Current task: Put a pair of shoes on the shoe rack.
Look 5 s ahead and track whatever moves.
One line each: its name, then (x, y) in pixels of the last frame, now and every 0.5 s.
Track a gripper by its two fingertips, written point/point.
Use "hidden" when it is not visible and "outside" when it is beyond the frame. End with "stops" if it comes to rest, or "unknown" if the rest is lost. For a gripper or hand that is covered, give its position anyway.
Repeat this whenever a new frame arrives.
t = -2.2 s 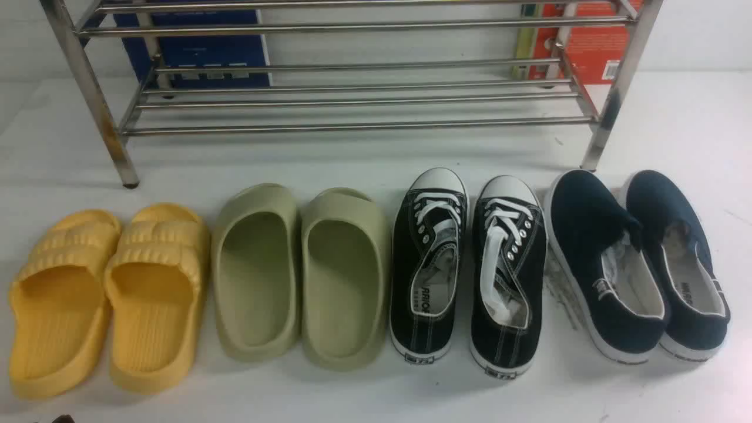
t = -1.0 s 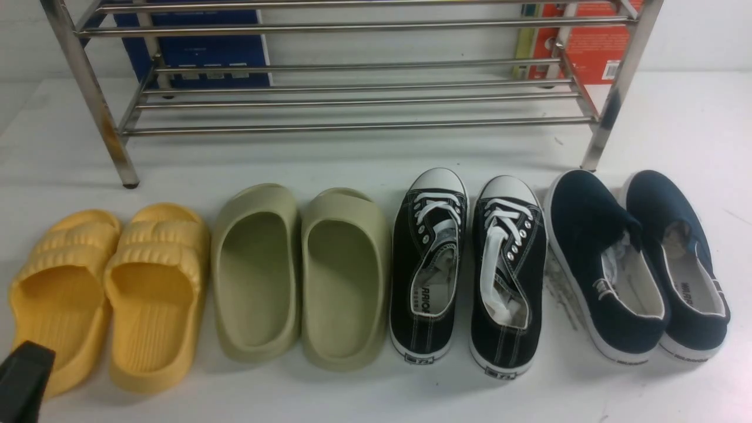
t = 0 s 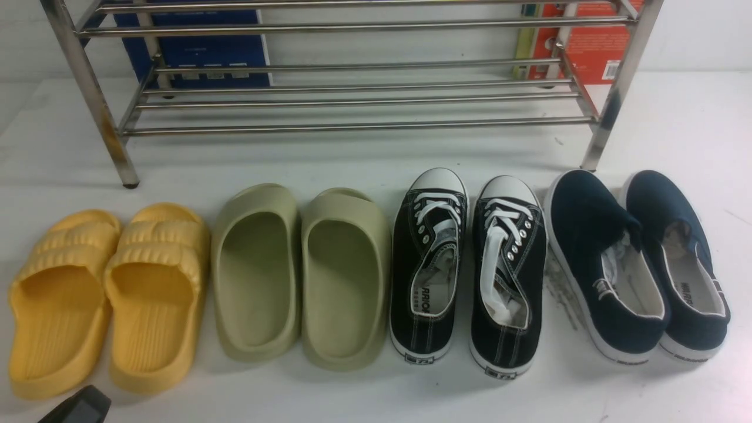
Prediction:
navy slip-on shoe: (676, 264) (676, 264) (676, 264) (676, 264) (676, 264) (676, 264) (676, 264) (676, 264) (687, 258) (706, 248) (725, 237)
robot's left gripper: (82, 414)/(100, 404) outside outside stops
robot's right gripper: outside outside outside outside outside outside (714, 266)/(741, 260) (679, 278)/(727, 277) (683, 291)/(719, 291) (712, 287)/(716, 287) outside

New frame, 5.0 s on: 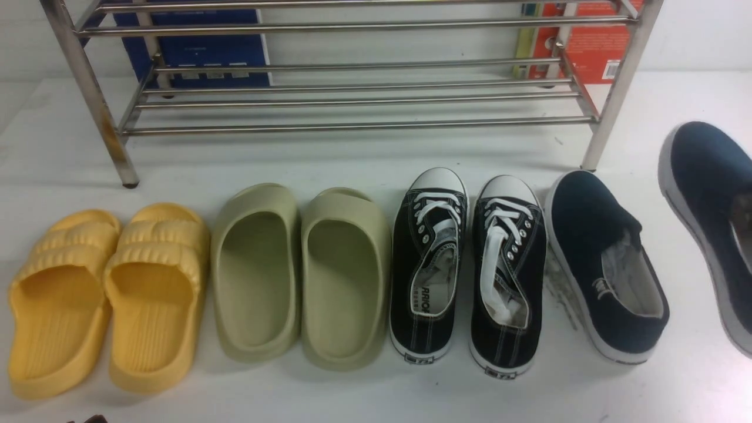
navy slip-on shoe: (725, 237) (641, 191) (558, 145) (499, 107) (485, 89) (484, 89) (483, 98) (482, 106) (482, 106) (483, 104) (481, 94)
robot's right gripper: outside (643, 254)/(647, 254) (561, 168)/(565, 168) (516, 124)/(519, 124) (508, 107)/(511, 107) (508, 103)/(511, 104) (502, 93)/(515, 96) (517, 93)/(542, 96) (505, 174)/(505, 174) (490, 182)/(490, 182) (482, 157)/(483, 157)

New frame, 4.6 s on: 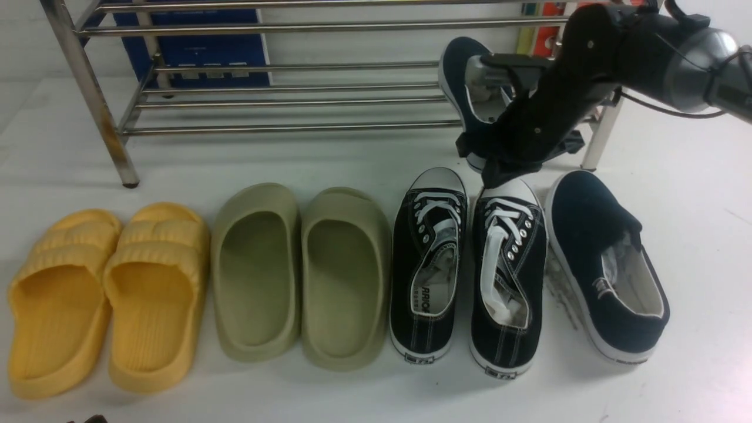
navy slip-on shoe: (483, 103) (481, 92) (479, 83) stops
navy slip-on shoe: (606, 266) (606, 266) (606, 266) (606, 266) (606, 266) (622, 262) (663, 252) (569, 216) (462, 176) (438, 150) (419, 121)
robot's right gripper: (487, 181)/(488, 181) (482, 153)/(483, 153) (485, 144)/(486, 144) (577, 143)/(578, 142) (614, 295)/(649, 287) (580, 324)/(599, 320) (638, 305)/(643, 304) (521, 252)/(526, 251) (431, 218)/(435, 217) (395, 174)/(399, 173) (393, 157)/(397, 156)

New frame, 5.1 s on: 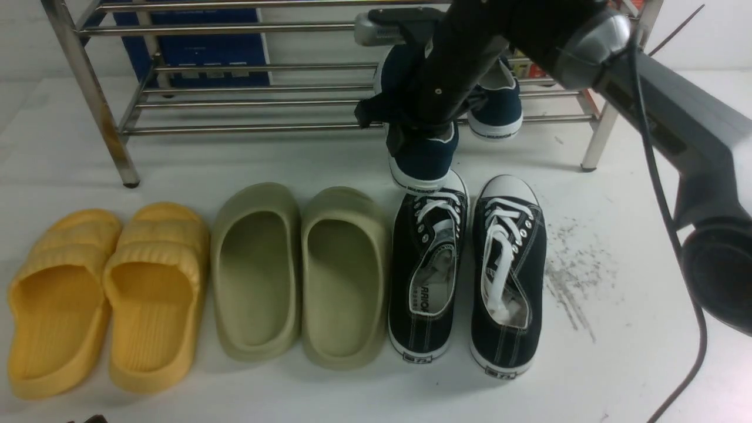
navy slip-on shoe: (416, 115) (418, 97) (419, 89) stops
robot's right gripper: (394, 148)/(398, 147) (393, 126)/(396, 125) (394, 124)/(398, 123) (393, 112)/(403, 109) (394, 97)/(420, 89) (428, 89)/(447, 84) (434, 159)/(435, 159) (425, 153)/(427, 152) (421, 140)/(424, 139) (438, 130)/(443, 129) (550, 173)/(557, 170)

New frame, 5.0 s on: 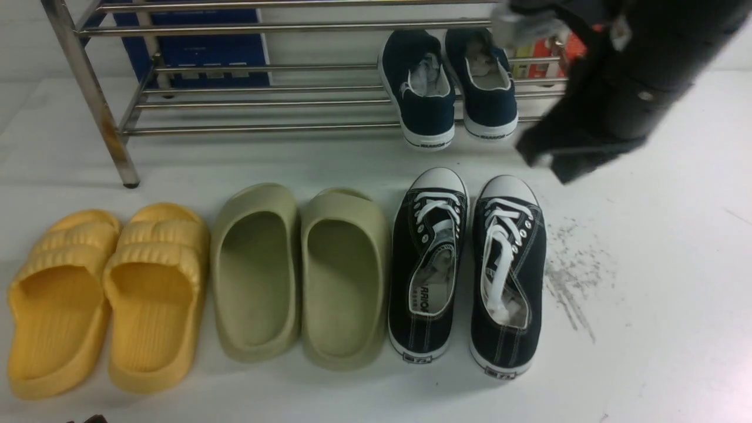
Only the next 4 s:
robot's right gripper: (550, 173)/(557, 170) (701, 211)/(711, 206) outside outside outside stops

